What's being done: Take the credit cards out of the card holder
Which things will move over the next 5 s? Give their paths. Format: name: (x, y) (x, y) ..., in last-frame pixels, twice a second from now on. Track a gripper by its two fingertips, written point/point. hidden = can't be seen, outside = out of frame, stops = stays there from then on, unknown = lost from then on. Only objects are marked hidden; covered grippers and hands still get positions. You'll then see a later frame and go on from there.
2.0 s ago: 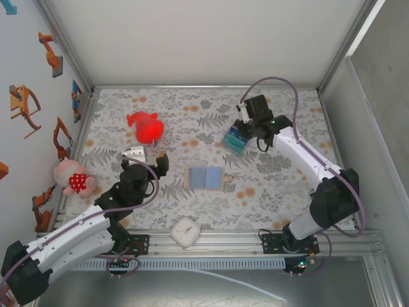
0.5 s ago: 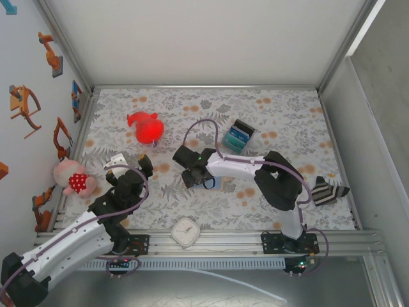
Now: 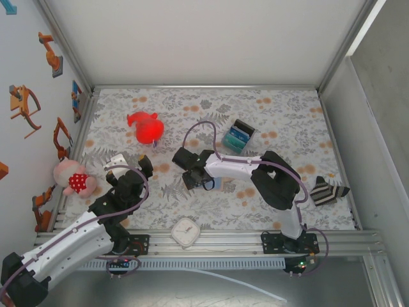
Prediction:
robot's left gripper: (118, 166)/(140, 157) (120, 166)/(143, 157) (129, 164)/(151, 157) (136, 162)/(158, 155) (136, 161)/(158, 154) (131, 161)/(154, 153) (126, 164)/(148, 156) (125, 165)/(147, 156) (124, 165)/(147, 156) (126, 163)/(149, 155) (130, 161)/(152, 153)
robot's right gripper: (191, 183)/(202, 178) (196, 180)/(201, 177) (195, 179)/(199, 176) (193, 177)/(199, 172) (202, 174)/(209, 170) (217, 169)/(224, 167) (191, 175)/(197, 173) (187, 183)/(196, 178) (190, 181)/(196, 178) (196, 179)/(200, 177) (205, 175)/(211, 173)

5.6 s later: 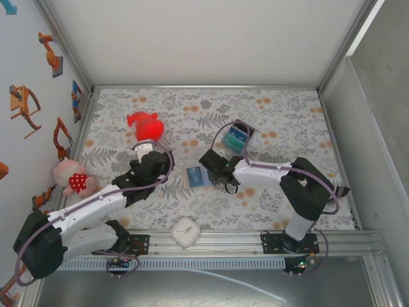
robot's left gripper: (143, 157)/(166, 153) (156, 161)/(178, 162) (164, 170)/(185, 174) (167, 171)/(187, 176) stops
robot's right gripper: (216, 176)/(222, 175) (220, 173)/(225, 172) (216, 168)/(220, 168) (209, 174)/(212, 174) (204, 173)/(207, 173) (201, 173)/(203, 174) (200, 174)/(202, 174) (198, 172)/(200, 173) (198, 171)/(199, 172) (199, 174)/(199, 174) (202, 175)/(202, 175)

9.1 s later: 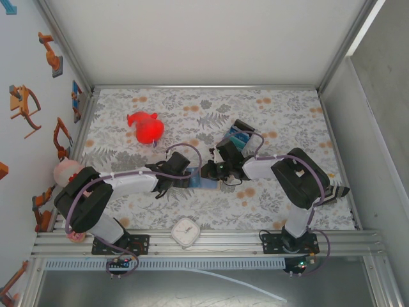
blue credit card: (194, 177) (193, 177) (192, 177) (194, 178) (196, 179) (198, 179) (199, 179) (201, 177) stops
robot's left gripper: (164, 172)/(184, 177) (164, 173)/(184, 177) (163, 173)/(184, 177) (162, 173)/(183, 177) (162, 174)/(183, 178) (163, 173)/(184, 177) (170, 164)/(191, 170) (172, 167)/(192, 174) stops
robot's right gripper: (200, 175)/(201, 175) (199, 176)/(199, 176) (196, 176)/(197, 176) (198, 176)/(198, 176) (202, 178)/(202, 178) (205, 178)/(205, 178) (205, 177)/(205, 177) (207, 176)/(207, 176) (208, 176)/(209, 176) (202, 173)/(205, 174) (205, 175)/(205, 175)

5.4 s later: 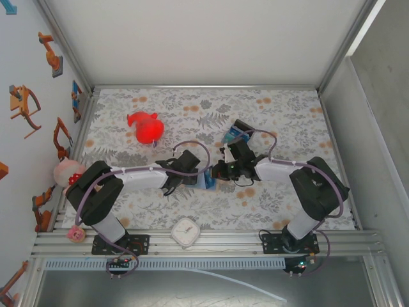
blue credit card: (209, 177) (220, 156) (230, 139) (235, 136) (237, 136) (237, 136) (238, 136) (238, 136) (238, 136) hidden (238, 136)
robot's left gripper: (170, 170)/(191, 174) (166, 168)/(188, 168) (159, 161)/(181, 161) (146, 157)/(169, 156) (140, 157)/(164, 155) (139, 157)/(162, 154) (138, 158)/(162, 155) (138, 158)/(161, 155) (133, 160)/(156, 154) (120, 166)/(141, 155) (112, 173)/(133, 160)
robot's right gripper: (211, 175)/(211, 175) (222, 158)/(222, 158) (232, 138)/(232, 138) (236, 130)/(236, 130) (237, 128)/(237, 128) (240, 133)/(240, 133) (240, 132)/(240, 132) (238, 135)/(241, 133) (242, 129)/(249, 126) (210, 161)/(219, 158) (186, 179)/(195, 175)

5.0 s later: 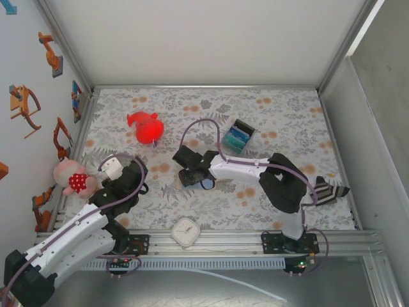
robot's left gripper: (112, 173)/(132, 160) (112, 175)/(133, 161) (112, 175)/(133, 162) (112, 175)/(133, 162) (117, 172)/(139, 161) (119, 170)/(141, 160) (120, 170)/(142, 160) (122, 169)/(144, 159) (124, 166)/(146, 157) (128, 163)/(150, 155) (138, 160)/(160, 155)
robot's right gripper: (185, 179)/(194, 175) (184, 182)/(193, 177) (182, 184)/(193, 179) (186, 182)/(192, 179) (187, 182)/(192, 178) (187, 184)/(193, 178) (187, 186)/(194, 180) (187, 188)/(195, 181) (190, 184)/(194, 180) (196, 178)/(201, 174) (208, 174)/(213, 172)

